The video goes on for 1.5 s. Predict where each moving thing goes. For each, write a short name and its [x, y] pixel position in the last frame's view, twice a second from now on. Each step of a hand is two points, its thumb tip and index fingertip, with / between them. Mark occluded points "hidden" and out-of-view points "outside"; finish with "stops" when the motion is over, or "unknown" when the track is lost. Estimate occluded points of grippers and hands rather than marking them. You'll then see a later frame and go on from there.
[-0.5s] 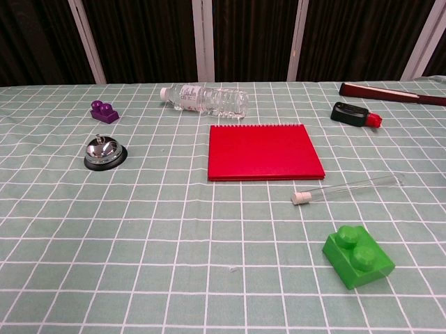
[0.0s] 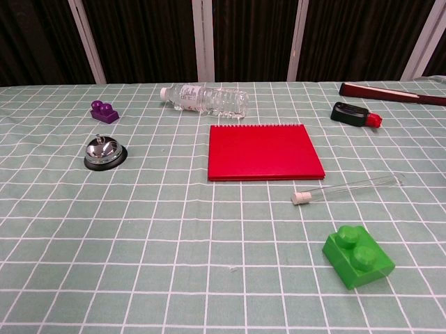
robot hand: outside outside [73, 157]/[105, 127] [73, 166]/[104, 134]

